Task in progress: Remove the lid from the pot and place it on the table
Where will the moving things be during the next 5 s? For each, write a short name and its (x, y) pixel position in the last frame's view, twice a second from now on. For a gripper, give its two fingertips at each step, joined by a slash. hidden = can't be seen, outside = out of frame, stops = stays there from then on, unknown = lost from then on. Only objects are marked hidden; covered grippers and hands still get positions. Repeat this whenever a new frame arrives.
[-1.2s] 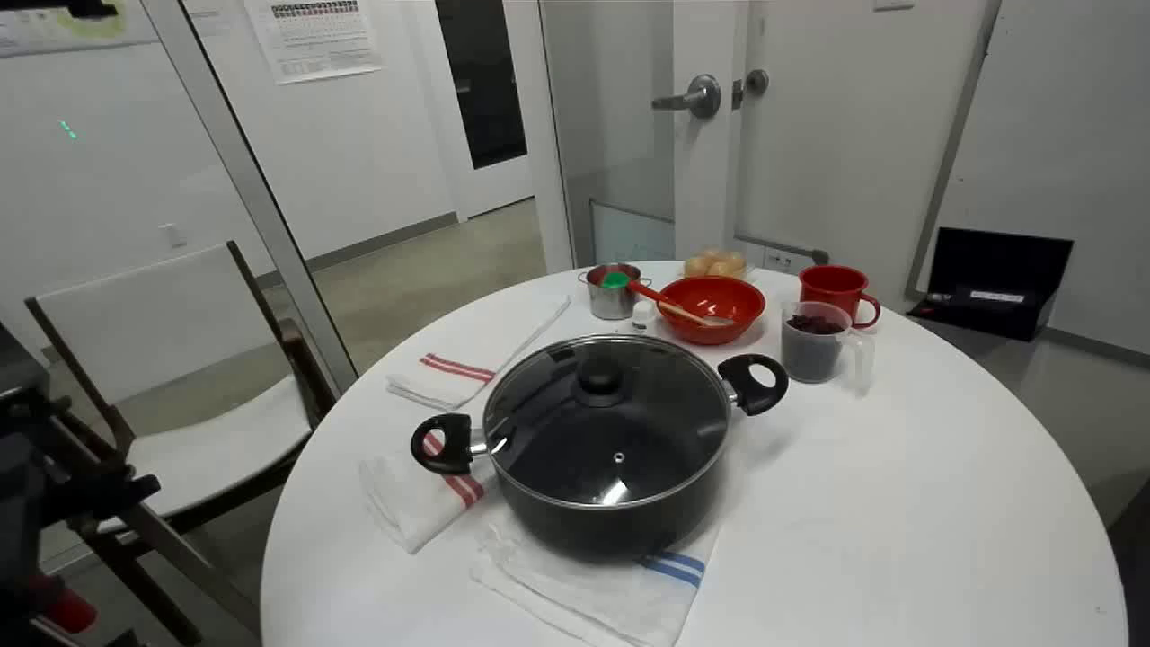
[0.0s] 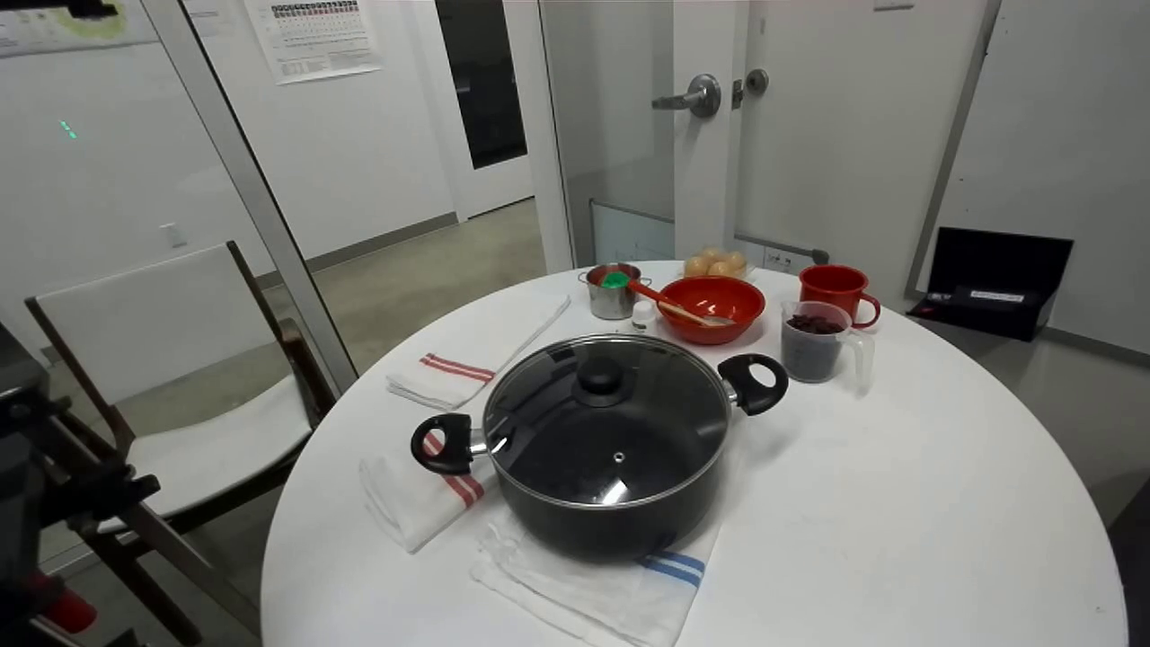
gripper: outside outside (364, 5)/(364, 18) (481, 155)/(467, 142) (528, 255)/(514, 222) (567, 327)/(555, 283) (597, 373)/(583, 326) (607, 403)/(594, 354) (607, 415)/(597, 362) (605, 406)/(599, 371) (607, 400)/(603, 372)

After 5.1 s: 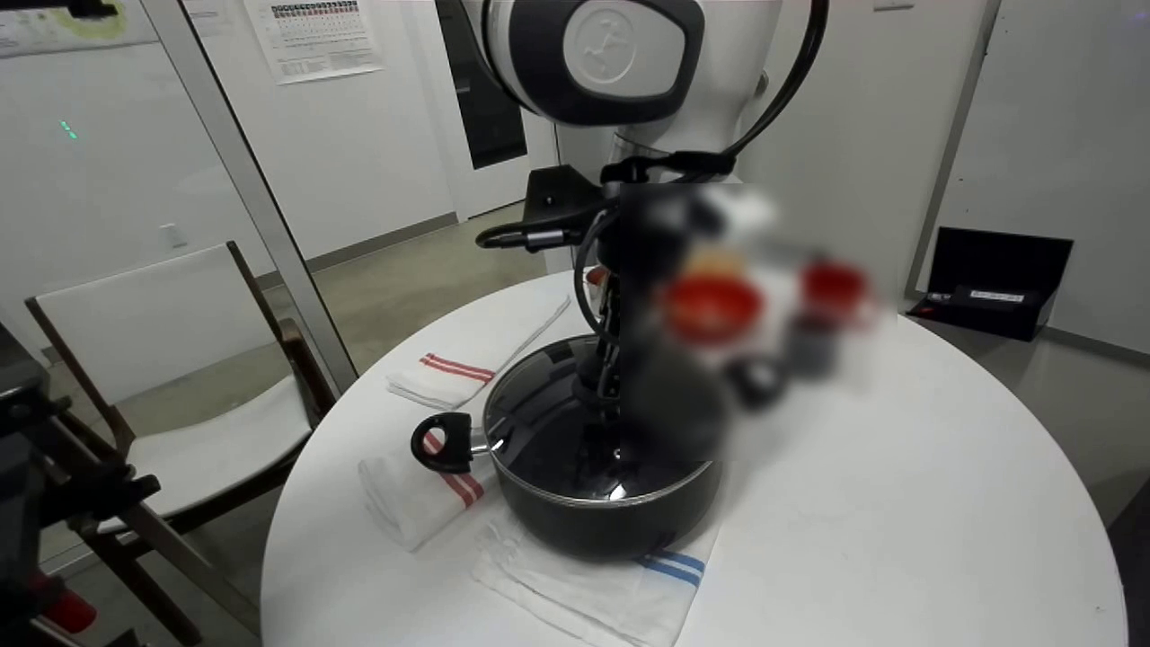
glass pot lid with black knob: (607, 415) (606, 374) (599, 311) (567, 255) (533, 234) (516, 242) (500, 261) (492, 295) (482, 330) (475, 357) (480, 368)
gripper: (607, 400)/(603, 371) (606, 365)/(602, 337) (608, 284)/(597, 263) (571, 224)/(553, 216) (534, 205)/(512, 205) (530, 206)/(506, 207) (508, 236)/(485, 236) (496, 269)/(474, 268) (495, 311)/(471, 308) (489, 338)/(465, 334) (491, 351)/(469, 346)

